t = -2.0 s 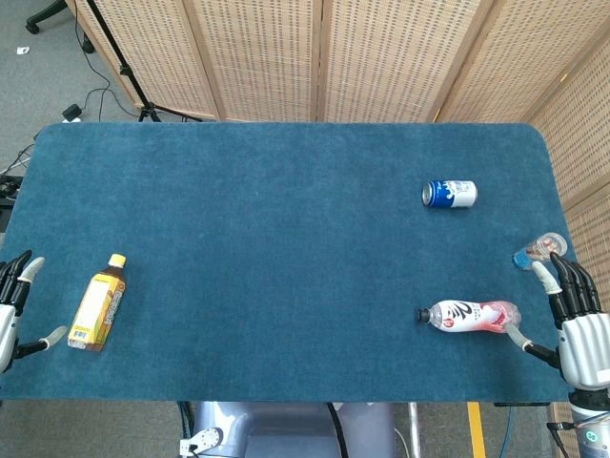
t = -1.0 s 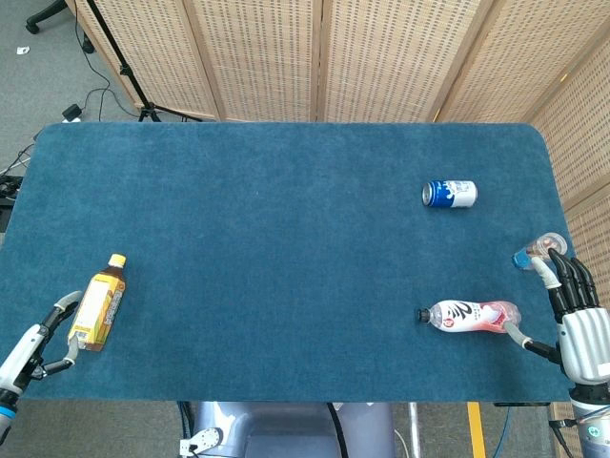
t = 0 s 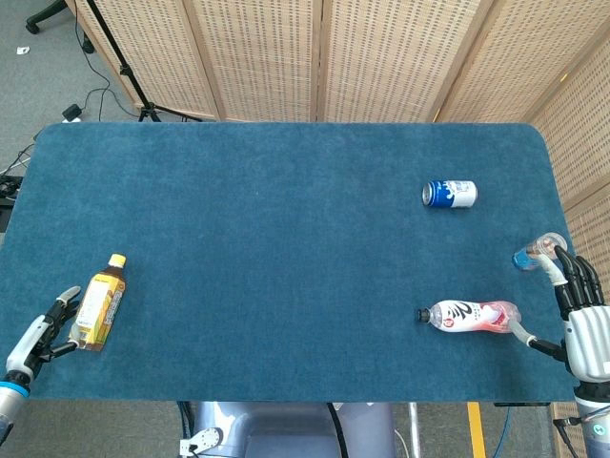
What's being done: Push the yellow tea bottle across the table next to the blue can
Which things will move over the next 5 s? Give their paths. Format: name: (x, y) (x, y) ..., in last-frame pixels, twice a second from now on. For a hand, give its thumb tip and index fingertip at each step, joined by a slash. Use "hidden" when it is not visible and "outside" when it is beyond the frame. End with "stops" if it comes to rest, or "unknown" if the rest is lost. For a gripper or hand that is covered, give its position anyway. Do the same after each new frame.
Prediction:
yellow tea bottle: (100, 303) (113, 301) (142, 295) (173, 283) (197, 274) (222, 264) (240, 260) (247, 256) (247, 256) (247, 256) (258, 260)
left robot hand: (76, 327)/(78, 288) (92, 321)/(96, 282) (117, 310)/(121, 275) (149, 298)/(154, 263) (173, 287)/(180, 253) (200, 279)/(208, 246) (222, 283)/(234, 251) (239, 288)/(252, 251) (197, 265)/(194, 220) (215, 259)/(210, 220) (245, 266)/(242, 226)

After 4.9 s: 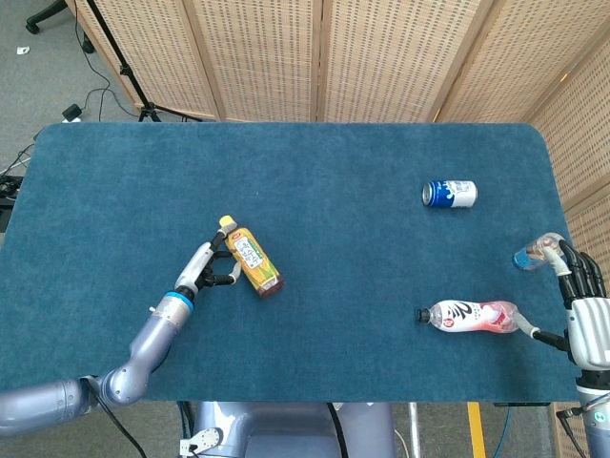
yellow tea bottle: (253, 259) (281, 263) (301, 268) (309, 270) (306, 271) (306, 271) (306, 271) (306, 271) (306, 271) (306, 271) (314, 269)
left robot hand: (238, 264)/(234, 224) (272, 272)/(272, 232) (294, 278)/(294, 236) (278, 269)/(277, 224) (186, 242)/(185, 189) (72, 270)/(65, 215) (25, 289)/(15, 235) (23, 289)/(15, 235) (25, 287)/(17, 233) (28, 286)/(21, 233) (32, 287)/(26, 233)
right robot hand: (516, 314)/(545, 248) (518, 312)/(549, 246) (520, 311)/(552, 245) (518, 313)/(550, 247) (506, 316)/(532, 249) (447, 319)/(430, 280) (345, 321)/(326, 314) (267, 312)/(261, 313) (253, 294)/(245, 293) (269, 286)/(262, 285) (293, 280)/(286, 277)

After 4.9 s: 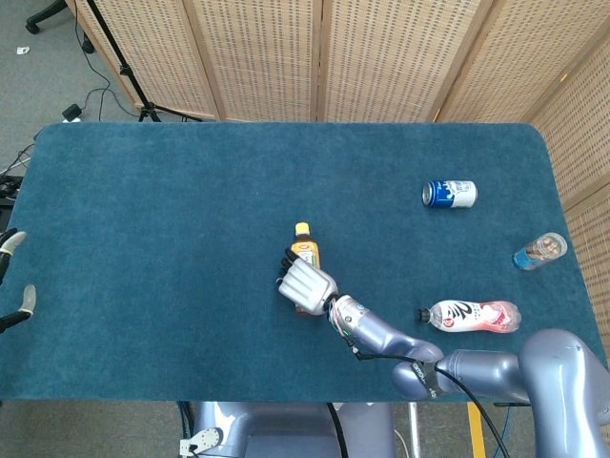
yellow tea bottle: (306, 271) (347, 261) (374, 256) (378, 256) (378, 256) (380, 255) (410, 247) (441, 244) (458, 243) (470, 242) (470, 242)
left robot hand: (30, 286)/(25, 233) (36, 288)/(32, 235) (42, 290)/(39, 238) (46, 292)/(44, 239) (46, 291)/(44, 239) (46, 290)/(45, 238) (45, 291)/(43, 239) (45, 292)/(43, 239) (46, 292)/(45, 240) (45, 294)/(45, 241) (45, 302)/(38, 245)
right robot hand: (285, 282)/(278, 281) (325, 271)/(317, 265) (356, 262)/(348, 252) (342, 270)/(333, 264) (340, 273)/(331, 269) (349, 272)/(341, 268) (387, 259)/(379, 252) (419, 256)/(411, 248) (439, 257)/(431, 250) (449, 260)/(440, 253) (449, 282)/(439, 261)

